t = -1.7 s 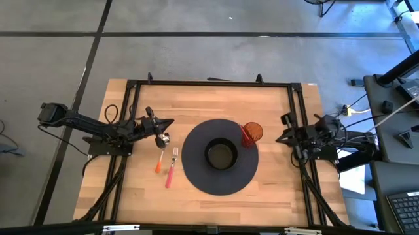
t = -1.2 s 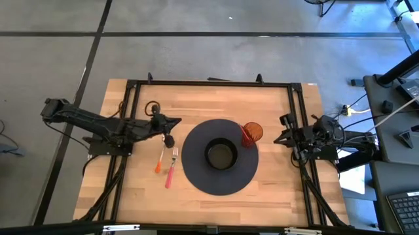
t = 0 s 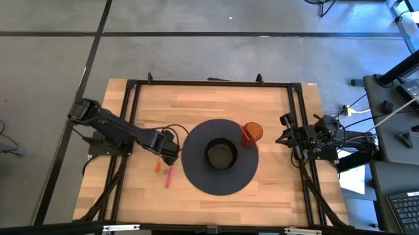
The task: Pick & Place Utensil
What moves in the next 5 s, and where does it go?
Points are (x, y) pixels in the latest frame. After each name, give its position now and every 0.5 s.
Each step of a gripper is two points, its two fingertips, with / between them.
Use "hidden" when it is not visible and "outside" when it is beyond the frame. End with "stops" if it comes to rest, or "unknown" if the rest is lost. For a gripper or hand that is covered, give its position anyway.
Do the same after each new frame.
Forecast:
orange-handled spoon: (162, 154) (162, 154) (162, 154) (163, 155) hidden (205, 137) (209, 139) (215, 142) (216, 147) stops
robot's left gripper: (161, 147)/(167, 153) (159, 149)/(165, 154) (161, 150)/(165, 154) (164, 149)/(164, 149) (179, 134)/(179, 134) (204, 135)/(204, 135) (212, 142)/(212, 142) (216, 143)/(216, 143) (217, 145)/(217, 145) (216, 148)/(215, 149) (217, 145)/(214, 146)

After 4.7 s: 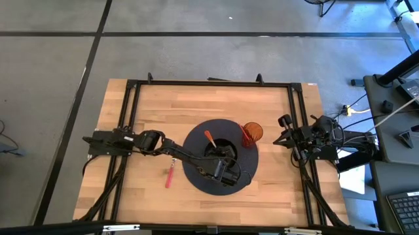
pink-handled fork: (172, 168) (172, 168) (172, 168) (172, 168) (172, 168) (172, 168) (170, 167) (167, 166) (165, 164) (166, 160) hidden
robot's left gripper: (217, 147)/(215, 148) (215, 142)/(212, 143) (198, 154)/(197, 157) (178, 152)/(178, 152) (175, 157)/(177, 159) (173, 162)/(177, 166) (170, 164)/(174, 168) (167, 163)/(169, 166) (167, 164)/(168, 165) (173, 153)/(174, 154) (195, 159)/(195, 160)

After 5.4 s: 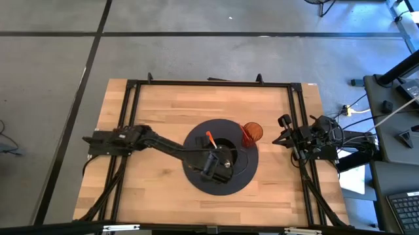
pink-handled fork: hidden (209, 149) (215, 139) (218, 138) (221, 138) (222, 141) (223, 143) (224, 146) stops
robot's left gripper: (206, 152)/(207, 154) (211, 148)/(211, 149) (218, 139)/(217, 140) (222, 133)/(221, 134) (221, 137)/(220, 137) (223, 141)/(222, 141) (223, 141)/(221, 141) (226, 135)/(223, 135) (199, 124)/(199, 125) (196, 118)/(196, 118) (174, 136)/(174, 136)
robot's right gripper: (272, 143)/(272, 143) (272, 144)/(271, 143) (272, 144)/(271, 143) (271, 144)/(271, 144) (271, 144)/(271, 143) (271, 144)/(271, 143) (271, 144)/(271, 143) (271, 144)/(271, 144) (271, 143)/(271, 143) (273, 134)/(273, 134) (271, 134)/(271, 134)

